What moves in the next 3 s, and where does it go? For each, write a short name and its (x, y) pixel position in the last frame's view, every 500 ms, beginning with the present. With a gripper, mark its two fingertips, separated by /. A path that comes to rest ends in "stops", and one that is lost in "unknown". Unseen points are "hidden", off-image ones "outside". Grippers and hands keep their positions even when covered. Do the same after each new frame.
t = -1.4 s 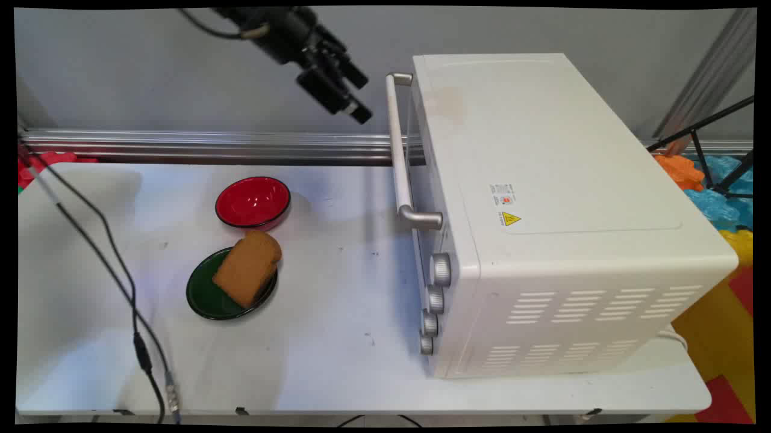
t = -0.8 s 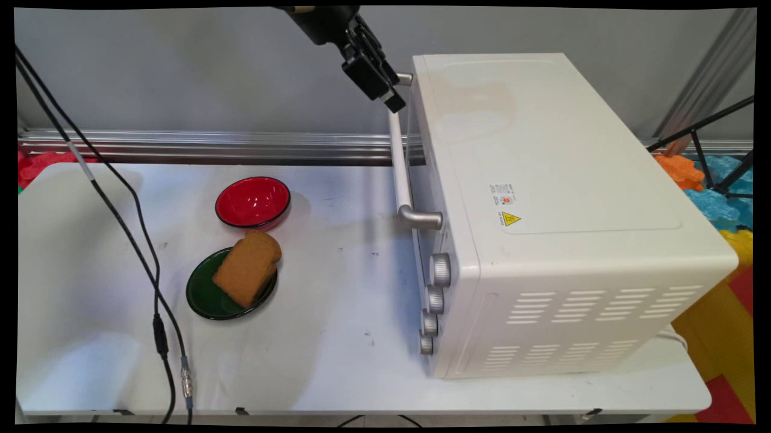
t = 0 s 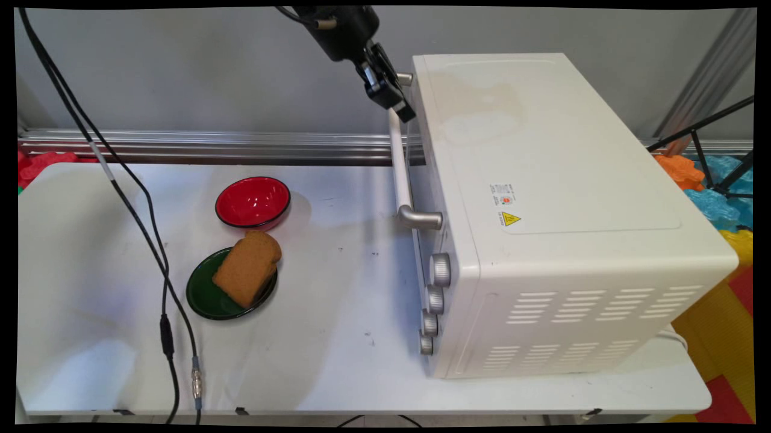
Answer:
white oven door with handle: (416, 189) (409, 190) (403, 191) (388, 194) (373, 201) (362, 208) (353, 216)
black robot gripper: (408, 119)/(407, 109) (398, 133)/(399, 124) (387, 146)/(390, 140) (363, 159)/(367, 153) (337, 175)/(341, 169) (319, 187)/(323, 181) (303, 197)/(307, 189)

